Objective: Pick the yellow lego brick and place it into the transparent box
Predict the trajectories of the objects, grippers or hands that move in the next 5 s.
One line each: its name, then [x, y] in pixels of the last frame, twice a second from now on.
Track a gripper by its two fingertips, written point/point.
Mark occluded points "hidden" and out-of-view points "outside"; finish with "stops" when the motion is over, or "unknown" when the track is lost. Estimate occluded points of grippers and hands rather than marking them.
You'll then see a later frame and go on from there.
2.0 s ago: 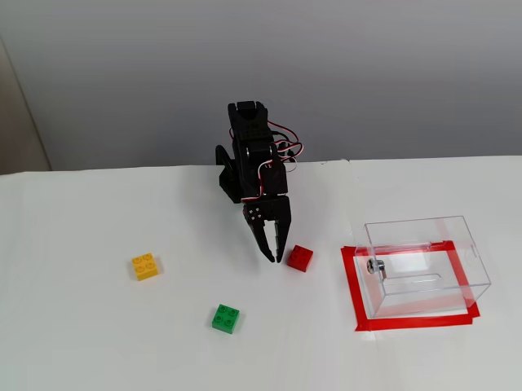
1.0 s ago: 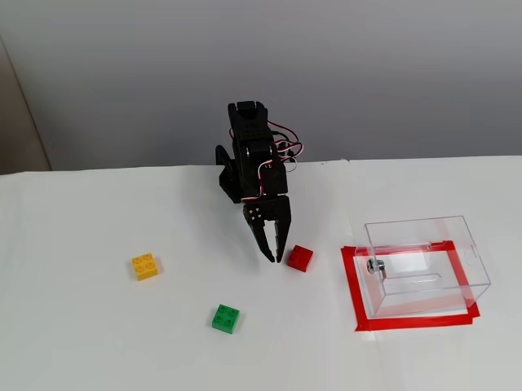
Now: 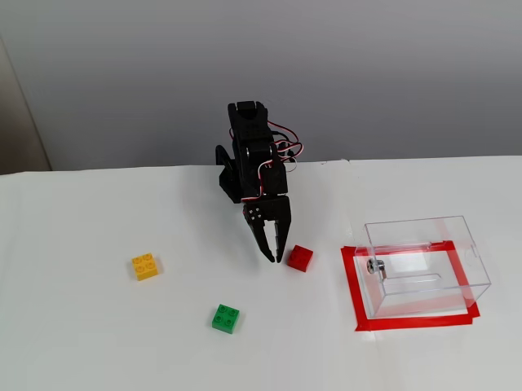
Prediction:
black robot gripper: [273, 261]/[279, 261] [273, 261]/[279, 261] [273, 261]/[279, 261] [272, 253]/[277, 254] [242, 232]/[249, 234] [163, 208]/[188, 228] [125, 209]/[159, 242] [115, 225]/[152, 260] [118, 233]/[154, 267] [120, 239]/[157, 273] [123, 246]/[159, 278]

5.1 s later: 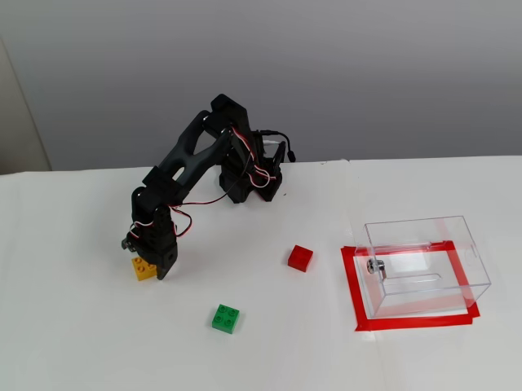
yellow lego brick: [144, 267] [148, 275] [151, 273] [221, 252] [335, 221] [396, 217] [422, 239] [423, 245] [423, 265] [423, 284] [423, 296]
black robot gripper: [123, 247]/[160, 279] [140, 264]/[160, 279] [143, 263]/[163, 278] [211, 250]/[231, 254] [322, 230]/[342, 215] [384, 230]/[397, 210] [412, 251]/[421, 230] [414, 250]/[423, 230] [418, 234]/[425, 220] [422, 218]/[428, 210] [373, 212]/[378, 210]

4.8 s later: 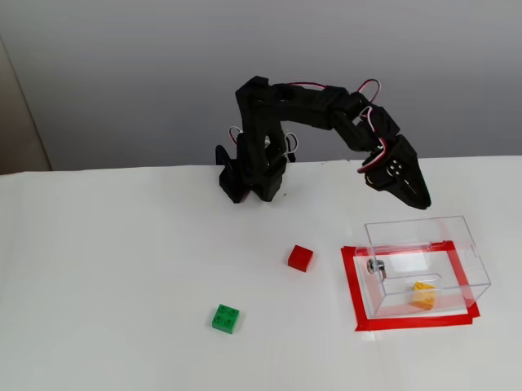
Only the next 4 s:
black robot gripper: [424, 209]/[429, 204] [295, 218]/[302, 218] [283, 236]/[290, 236] [271, 253]/[277, 254] [264, 264]/[269, 264] stops

